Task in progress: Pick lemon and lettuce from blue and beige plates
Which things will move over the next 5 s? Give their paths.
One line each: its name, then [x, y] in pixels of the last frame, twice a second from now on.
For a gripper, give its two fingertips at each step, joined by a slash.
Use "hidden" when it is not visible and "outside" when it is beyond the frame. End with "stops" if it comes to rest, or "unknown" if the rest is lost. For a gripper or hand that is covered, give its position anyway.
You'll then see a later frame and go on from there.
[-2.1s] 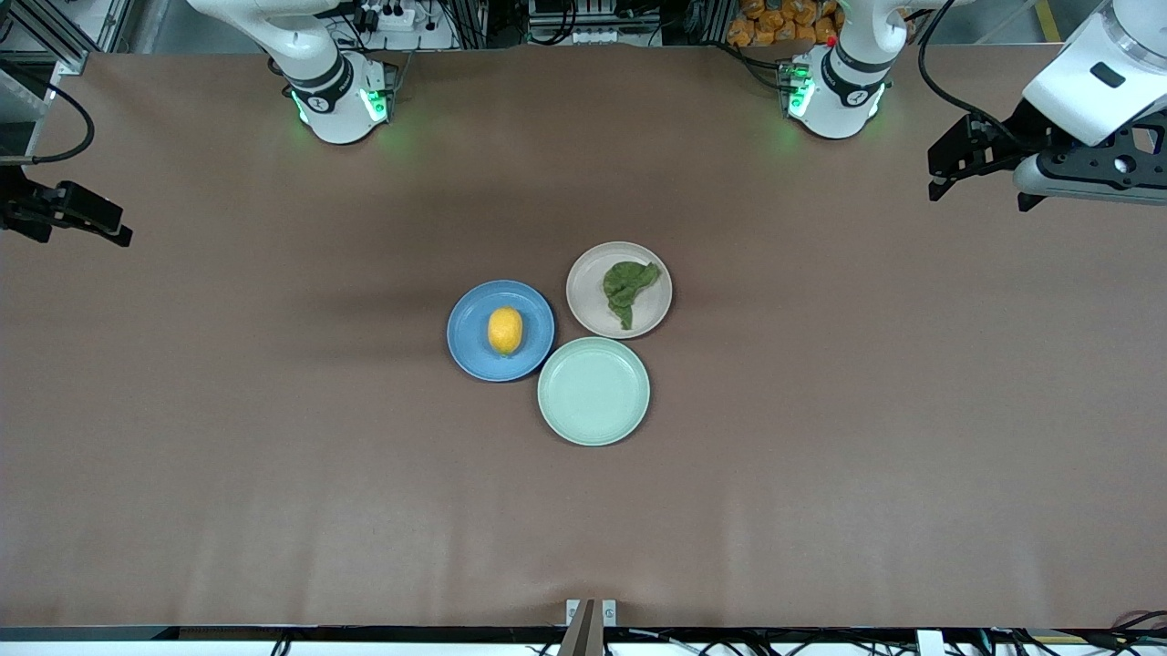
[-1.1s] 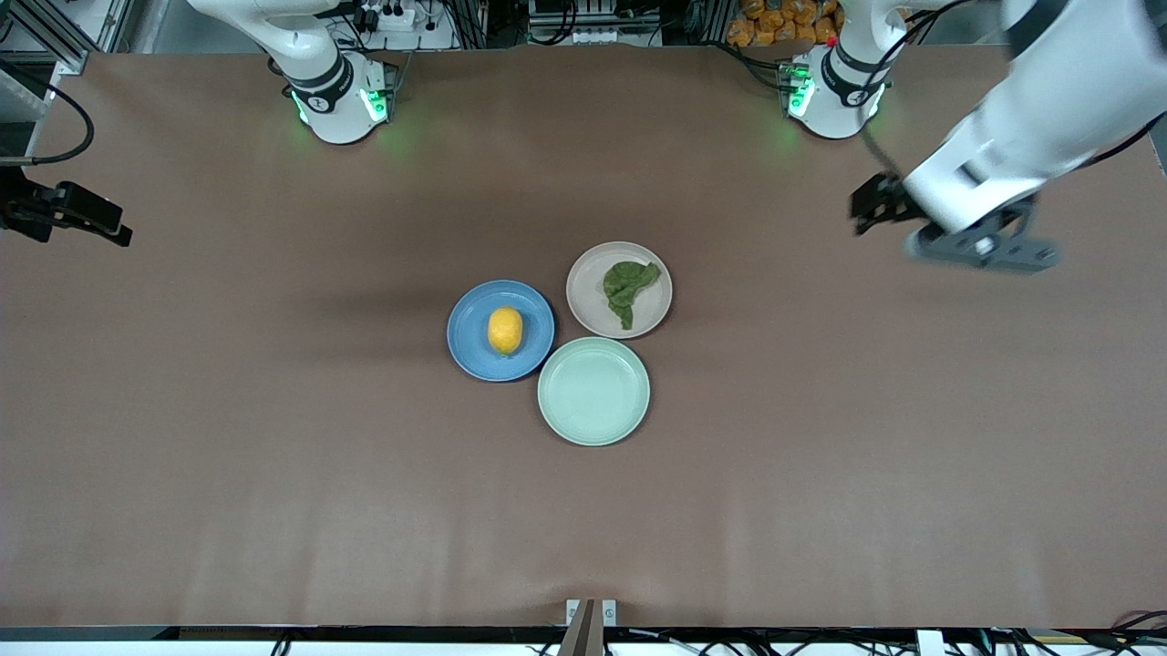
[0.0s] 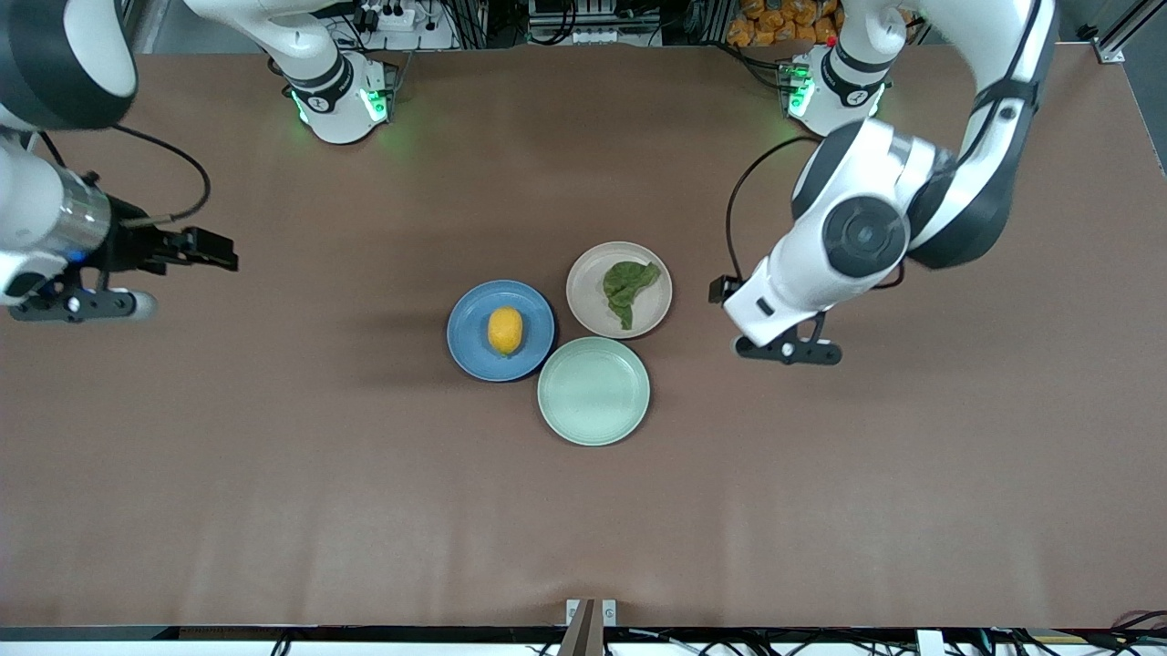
green lettuce leaf: [629, 290] [629, 290] [629, 290] [629, 290] [629, 290] [629, 290] [629, 290] [629, 290] [656, 311] [697, 344] [752, 374]
robot's left gripper: [726, 302]/[786, 307] [656, 298]/[709, 309] [608, 273]/[654, 287] [608, 264]/[651, 279] [610, 269]/[653, 284] [612, 272]/[654, 287] [615, 277]/[647, 286] [626, 286]/[627, 287] [627, 295]/[628, 295] [678, 322]/[679, 322] [753, 357]/[754, 357]
robot's right gripper: [167, 267]/[233, 263] [248, 300]/[309, 299] [330, 324]/[388, 327] [376, 330]/[430, 335] [413, 340]/[463, 348] [444, 336]/[492, 346] [464, 329]/[511, 340] [477, 326]/[521, 337] [492, 320]/[535, 332] [494, 323]/[536, 334] [502, 325]/[528, 333]

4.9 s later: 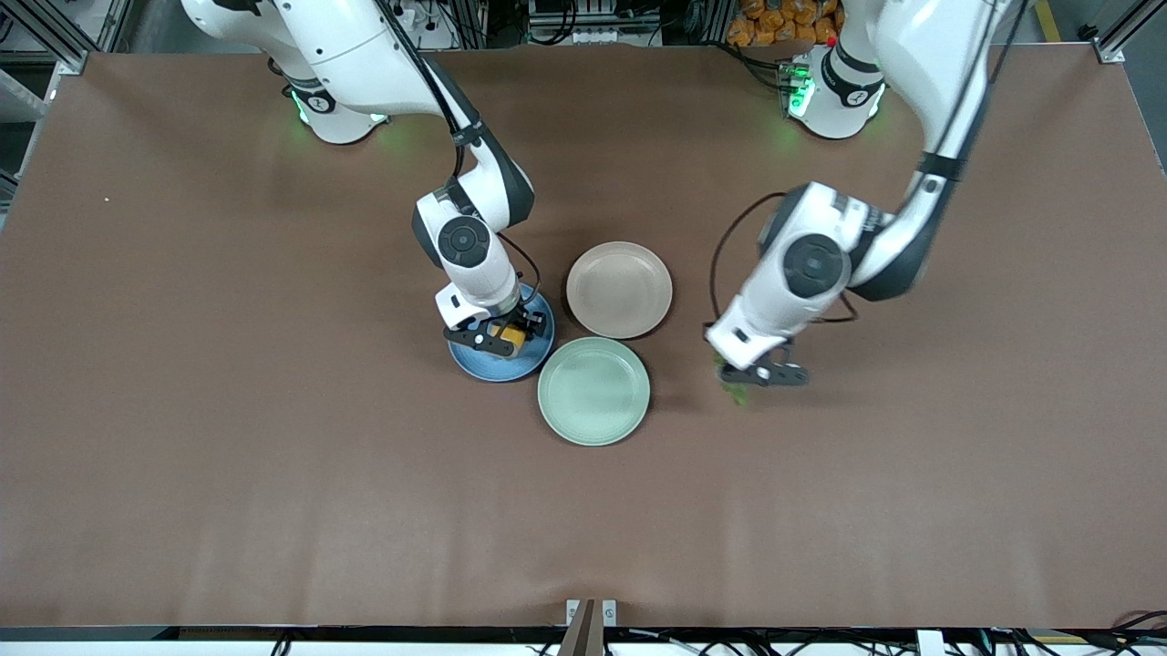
yellow lemon: [507, 332] [487, 338] [449, 352] [399, 365] [337, 372] [284, 364] [277, 352] [282, 350] [292, 355] stops
green lettuce leaf: [740, 370] [786, 384] [818, 392] [830, 394] stops
robot's left gripper: [733, 350]/[734, 350] [789, 368]/[790, 368] [818, 374]/[820, 374] [824, 380]/[851, 386] [856, 382]/[912, 388] [833, 341]/[887, 347] [828, 287]/[882, 293] [862, 281]/[923, 284] [926, 281]/[996, 282] [962, 218]/[1041, 220] [965, 201]/[1045, 204]
robot's right gripper: [500, 326]/[530, 334] [490, 324]/[517, 332] [445, 334]/[474, 341] [391, 346]/[422, 350] [332, 356]/[363, 356] [274, 351]/[306, 347] [270, 339]/[300, 335] [275, 340]/[305, 336] [285, 349]/[313, 345] [286, 351]/[317, 347] [273, 352]/[320, 347]

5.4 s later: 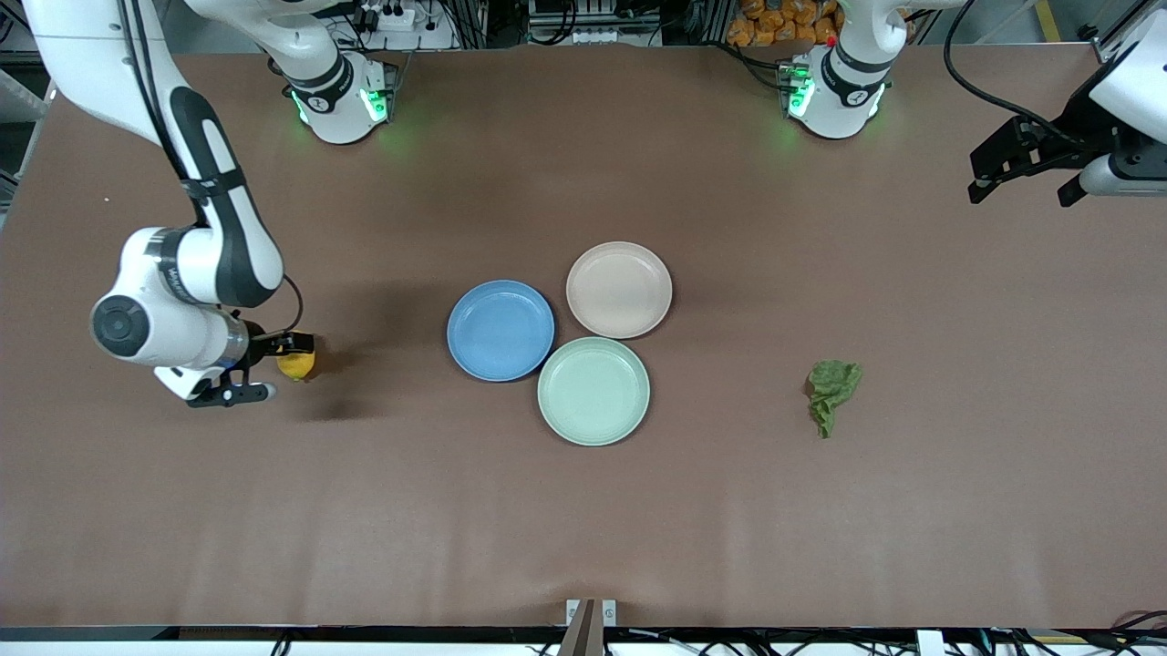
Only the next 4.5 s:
robot's right gripper: [259, 353]/[307, 348] [218, 362]/[270, 355] [160, 353]/[219, 344] [117, 300]/[183, 289] [114, 252]/[188, 248] [77, 249]/[153, 247] [68, 243]/[145, 242] [64, 242]/[141, 241] stops

